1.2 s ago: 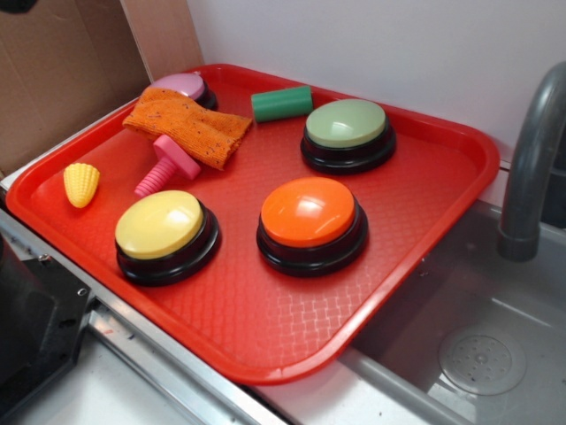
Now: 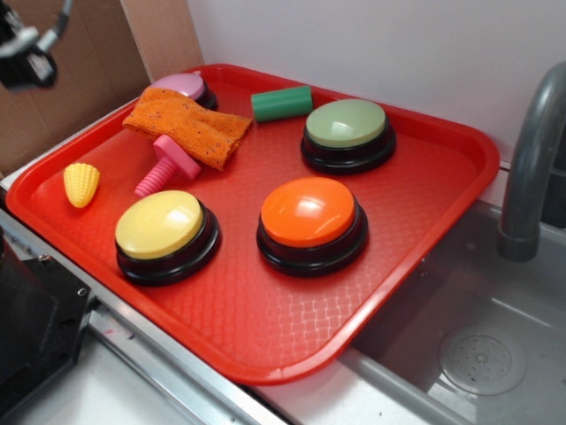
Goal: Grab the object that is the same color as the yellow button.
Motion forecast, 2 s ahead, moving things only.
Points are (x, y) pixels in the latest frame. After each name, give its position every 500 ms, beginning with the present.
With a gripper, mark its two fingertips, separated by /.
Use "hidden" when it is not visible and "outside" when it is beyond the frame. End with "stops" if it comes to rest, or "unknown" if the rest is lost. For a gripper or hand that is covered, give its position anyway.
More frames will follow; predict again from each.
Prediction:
yellow toy corn: (81, 184) (81, 184) (82, 184) (76, 181) (70, 177)
robot's right gripper: outside/(47, 93) (24, 156)/(86, 150) (53, 189)/(111, 182) (69, 194)/(112, 189) (78, 151)/(122, 149)

